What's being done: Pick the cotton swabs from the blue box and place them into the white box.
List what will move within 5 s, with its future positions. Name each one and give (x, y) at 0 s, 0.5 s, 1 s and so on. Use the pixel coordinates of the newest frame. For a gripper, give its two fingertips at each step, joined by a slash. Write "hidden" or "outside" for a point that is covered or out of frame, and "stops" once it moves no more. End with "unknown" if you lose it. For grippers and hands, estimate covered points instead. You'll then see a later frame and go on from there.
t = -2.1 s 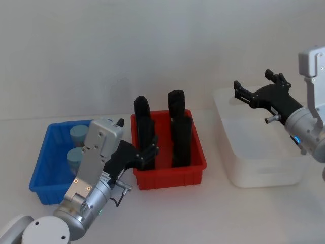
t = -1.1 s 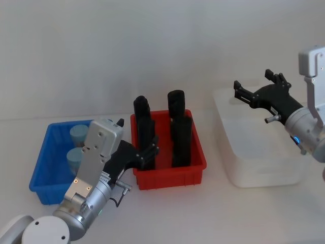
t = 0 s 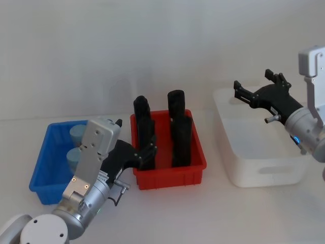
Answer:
cotton swab jar with light blue lid: (79, 164) (79, 164) (79, 164) (79, 164) (79, 164) (79, 164) (79, 157) (90, 145) (111, 134) (136, 125) (170, 124)
robot's left gripper: (119, 124)/(152, 139) (103, 128)/(135, 139) (82, 135)/(113, 142) (70, 142)/(100, 147) (62, 148)/(91, 153) (64, 150)/(87, 154) (67, 144)/(86, 148) (74, 127)/(94, 132) (97, 112)/(116, 121) (132, 103)/(149, 116) (170, 100)/(186, 116)

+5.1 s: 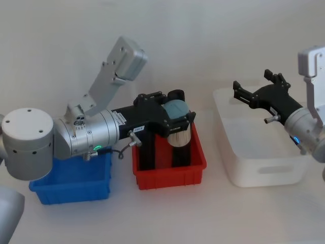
cotton swab jar with light blue lid: (177, 124) (185, 124) (192, 125) (190, 126) stops
robot's left gripper: (176, 100)/(192, 116) (188, 100)/(204, 118) (192, 100)/(207, 118) stops
robot's right gripper: (235, 84)/(264, 73) (221, 92)/(248, 78) (203, 109)/(226, 90) (195, 124)/(213, 100) (200, 128)/(215, 102) (220, 134)/(236, 110) (226, 140)/(240, 115) (218, 137)/(230, 112) (206, 136)/(215, 111) (192, 136)/(200, 112) (182, 139)/(189, 115)

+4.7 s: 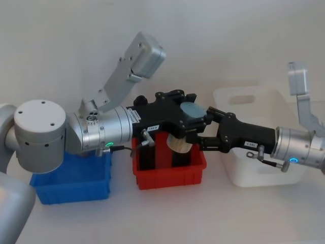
cotton swab jar with light blue lid: (186, 128) (190, 125) (193, 123) (196, 122) (197, 121) (195, 122) (194, 124) stops
robot's right gripper: (187, 137)/(194, 113) (180, 140)/(187, 116) (182, 139)/(190, 116) (183, 135)/(191, 116) (181, 133)/(189, 116) (179, 135)/(186, 117) (178, 137)/(185, 119) (176, 142)/(183, 122) (176, 142)/(183, 122) (178, 140)/(185, 117) (178, 139)/(187, 112)

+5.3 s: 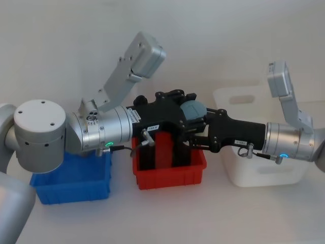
cotton swab jar with light blue lid: (192, 124) (192, 124) (192, 125) (194, 127) (205, 126) (227, 117) (250, 113) (266, 129) (275, 163) stops
robot's left gripper: (194, 100)/(209, 118) (194, 100)/(209, 118) (192, 98)/(210, 120) (190, 96)/(212, 123) (190, 96)/(212, 123) (190, 96)/(212, 123) (190, 96)/(212, 123) (190, 96)/(212, 123) (190, 96)/(212, 123) (187, 97)/(210, 124) (173, 101)/(199, 126)
robot's right gripper: (178, 136)/(185, 115) (178, 135)/(184, 116) (178, 136)/(184, 117) (179, 136)/(185, 117) (190, 133)/(197, 115) (213, 121)/(223, 106) (236, 110)/(250, 98) (255, 103)/(275, 93) (269, 99)/(297, 90) (271, 100)/(300, 92) (259, 113)/(288, 103)

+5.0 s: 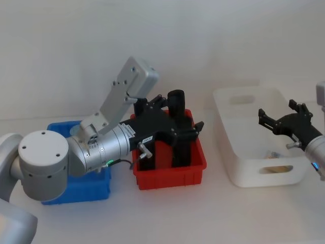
robot's left gripper: (173, 101)/(199, 126) (156, 107)/(185, 129) (139, 115)/(170, 134) (123, 123)/(156, 139) stops
robot's right gripper: (259, 113)/(288, 103) (250, 125)/(279, 116) (243, 136)/(274, 126) (239, 146)/(271, 134) (238, 147)/(271, 136) (235, 146)/(267, 134) (219, 138)/(249, 124) (201, 135)/(228, 120) (181, 137)/(205, 121) (168, 139)/(190, 123) (166, 136)/(181, 126)

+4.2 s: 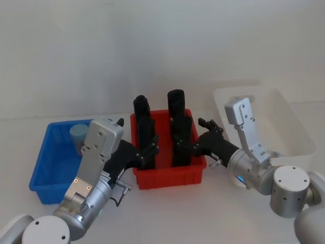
black roll of bags: (181, 142) (180, 142) (179, 141) (181, 134) (191, 115) (206, 99) (236, 100) (252, 111) (253, 141) (253, 148) (254, 148)
robot's right gripper: (175, 138)/(198, 122) (166, 138)/(186, 124) (166, 135)/(177, 126) (168, 120)/(178, 113) (178, 99)/(187, 93) (199, 86)/(210, 80) (231, 85)/(242, 80) (246, 93)/(259, 89) (242, 100)/(269, 90) stops

